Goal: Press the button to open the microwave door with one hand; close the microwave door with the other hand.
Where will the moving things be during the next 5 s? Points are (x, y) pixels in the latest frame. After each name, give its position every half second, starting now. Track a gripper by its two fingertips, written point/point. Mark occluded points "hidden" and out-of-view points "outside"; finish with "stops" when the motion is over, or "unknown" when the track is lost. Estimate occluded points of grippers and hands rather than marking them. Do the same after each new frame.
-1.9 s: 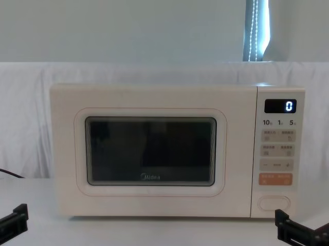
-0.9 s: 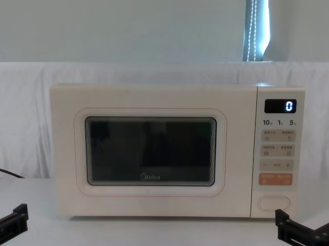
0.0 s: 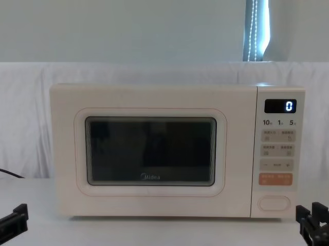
right gripper: (299, 212)/(316, 208) (307, 212)/(312, 210) (301, 210)/(306, 209) (295, 208)/(300, 206) (291, 206)/(295, 205) (286, 207)/(290, 206) (280, 205)/(284, 204) (277, 203)/(281, 202) (276, 202)/(280, 201) stops

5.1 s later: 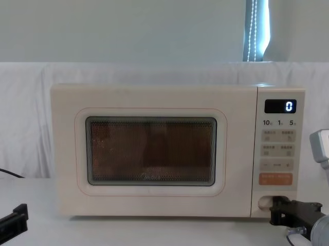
cream microwave door: (153, 151) (150, 157) (129, 166) (94, 167) (65, 169) stops
left gripper: (24, 210)/(0, 210) (24, 210)/(0, 210) (24, 210)/(0, 210) (24, 210)/(0, 210) (24, 210)/(0, 210) (24, 210)/(0, 210) (24, 210)/(0, 210) (17, 210)/(0, 210) (4, 210)/(0, 210) outside outside
right gripper: (274, 202)/(278, 201) (274, 202)/(278, 201) (278, 201)/(282, 200) (289, 198)/(293, 197) (298, 197)/(303, 196) (302, 202)/(306, 201) (303, 205)/(308, 204) stops

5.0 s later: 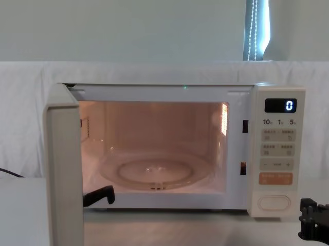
cream microwave door: (65, 169) (65, 169) (65, 169) (74, 168) (90, 167) (121, 166) (145, 165) (152, 165) (154, 165) stops
left gripper: outside outside (13, 113)/(9, 111) (34, 117)/(30, 115) (69, 125)/(65, 122) (112, 122)/(107, 120) (145, 120)/(141, 118) (163, 117)/(158, 116) (168, 111)/(162, 109) (168, 111)/(162, 110) (174, 110)/(169, 108)

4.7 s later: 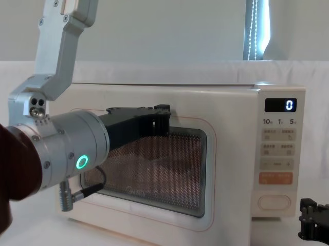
cream microwave door: (154, 165) (156, 163) (157, 160) (156, 156) (156, 154) (156, 153) (155, 152) (156, 151) (155, 150) stops
left gripper: (168, 111)/(162, 110) (178, 109)/(173, 107) (188, 106)/(183, 105) (190, 103)/(185, 101) (188, 100)/(182, 99) (179, 102)/(174, 101) (178, 101)/(173, 100) (181, 100)/(176, 99) (184, 100)/(179, 99) stops

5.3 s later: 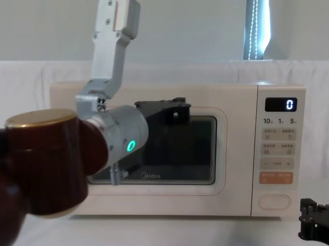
left gripper: (184, 104)/(178, 103) (153, 116)/(148, 115) (132, 135)/(126, 134) (110, 155)/(104, 154) (92, 171)/(87, 170) (90, 175)/(85, 174) (90, 175)/(85, 174) (90, 175)/(85, 174) (101, 176)/(76, 174) (112, 176)/(66, 174) (118, 177)/(61, 174)
right gripper: (303, 205)/(308, 204) (303, 205)/(308, 204) (303, 205)/(308, 204) (303, 205)/(308, 204) (303, 205)/(308, 204) (303, 205)/(308, 204) (295, 204)/(314, 202) (284, 205)/(322, 201) (282, 205)/(324, 201) (280, 206)/(327, 201) (280, 206)/(327, 201)

